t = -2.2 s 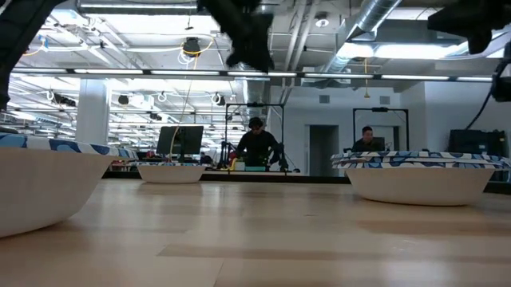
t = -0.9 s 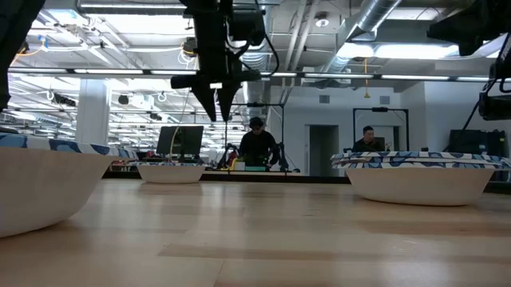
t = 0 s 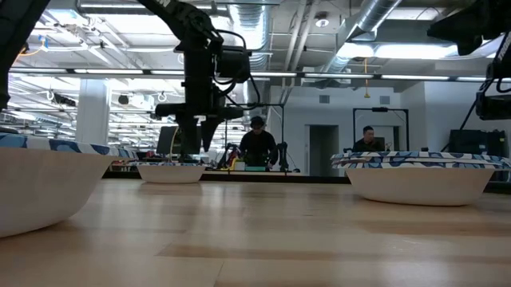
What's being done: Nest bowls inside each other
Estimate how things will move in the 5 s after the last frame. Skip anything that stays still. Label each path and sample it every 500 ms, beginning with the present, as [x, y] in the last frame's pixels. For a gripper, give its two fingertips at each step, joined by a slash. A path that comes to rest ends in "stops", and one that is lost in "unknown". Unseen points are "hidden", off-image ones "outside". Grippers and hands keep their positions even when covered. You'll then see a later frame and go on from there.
paper bowl with blue rim: [171, 172] [171, 172] [171, 172] [169, 172] [179, 168] [206, 158] [241, 136] [287, 114] [323, 117] [341, 117] [359, 117]
robot's left gripper: [195, 151]/[205, 152] [197, 160]/[207, 161] [196, 166]/[205, 167] [198, 167]/[204, 167] [203, 181]/[205, 181] [220, 165]/[220, 165] [263, 122]/[263, 122] [315, 62]/[315, 62] [376, 67]/[376, 67] [418, 58]/[418, 58] [410, 65]/[410, 65]
robot's right gripper: [431, 29]/[428, 34] [431, 29]/[428, 34] [431, 29]/[428, 34] [431, 29]/[428, 34] [431, 29]/[428, 34] [431, 29]/[428, 34] [431, 29]/[428, 34] [431, 29]/[428, 34] [443, 14]/[435, 21] [436, 22]/[430, 28] [429, 37]/[428, 41]

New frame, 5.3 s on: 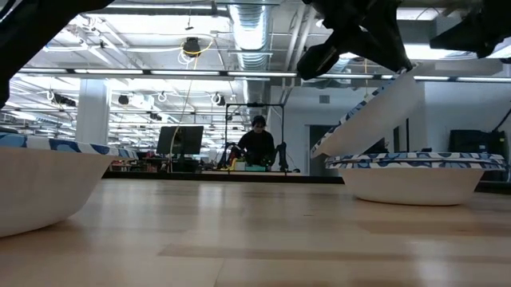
paper bowl with blue rim: [370, 116] [383, 124] [396, 131] [398, 142] [392, 156] [389, 164] stops
stack of paper bowls: [413, 177] [411, 177] [410, 177] [404, 177] [394, 177] [389, 177] stops
robot's left gripper: [406, 69]/[406, 69] [404, 71]/[404, 71] [421, 115]/[421, 115] [432, 104]/[441, 97] [437, 81]/[454, 65] [406, 39]/[415, 29] [394, 48]/[401, 41] [393, 49]/[400, 42] [374, 11]/[380, 4] outside outside
robot's right gripper: [430, 44]/[431, 47] [436, 37]/[437, 38] [433, 29]/[433, 29] [432, 29]/[433, 29] [435, 32]/[435, 31] outside [440, 20]/[439, 17] [473, 25]/[475, 21] outside outside outside

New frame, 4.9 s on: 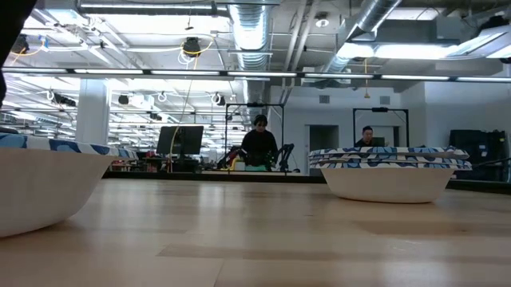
paper bowl with blue rim: [24, 182] [24, 182] [24, 182] [24, 182] [24, 182] [24, 182] [24, 182] [18, 181] [11, 180] [11, 176] [13, 176]
robot's left gripper: outside outside outside [242, 2]/outside [153, 58]/[158, 49] [29, 65]/[28, 56] [33, 128]/[28, 124] [61, 156]/[59, 154] [36, 145]/[31, 140] [27, 147]/[20, 142] [17, 150]/[10, 143]

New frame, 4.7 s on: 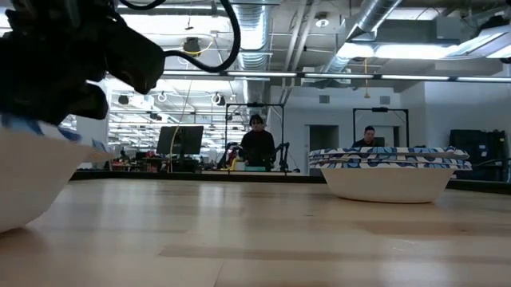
robot's left gripper: [18, 155]/[11, 151] [35, 150]/[27, 139] [46, 152]/[39, 141] [41, 148]/[32, 137] [54, 162]/[47, 154] [25, 155]/[14, 145] [25, 104]/[19, 89] outside outside outside outside

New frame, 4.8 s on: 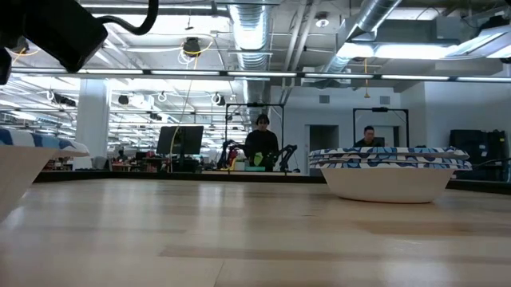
paper bowl with blue rim: [3, 175] [3, 175] [5, 175] [73, 187] [212, 131] [363, 64] [403, 126] [400, 138] [397, 155] stops
robot's left gripper: outside outside outside outside [220, 83]/[220, 83] [288, 57]/[288, 57] [345, 117]/[345, 117] [326, 121]/[326, 121] [325, 129]/[332, 126] [333, 111]/[345, 105] [374, 6]/outside
robot's right gripper: outside outside outside outside outside/[509, 15] outside outside outside outside outside outside

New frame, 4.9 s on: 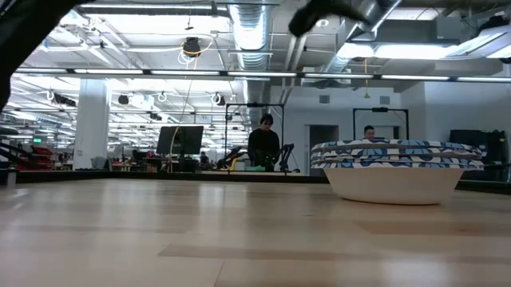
robot's left gripper: [374, 25]/[386, 11] outside outside outside [368, 2]/outside [368, 3]/outside [368, 2]/outside [367, 2]/outside outside outside outside
robot's right gripper: outside outside outside outside [435, 37]/[428, 41] [454, 12]/[440, 19] [461, 6]/[444, 16] outside/[492, 5] outside outside outside

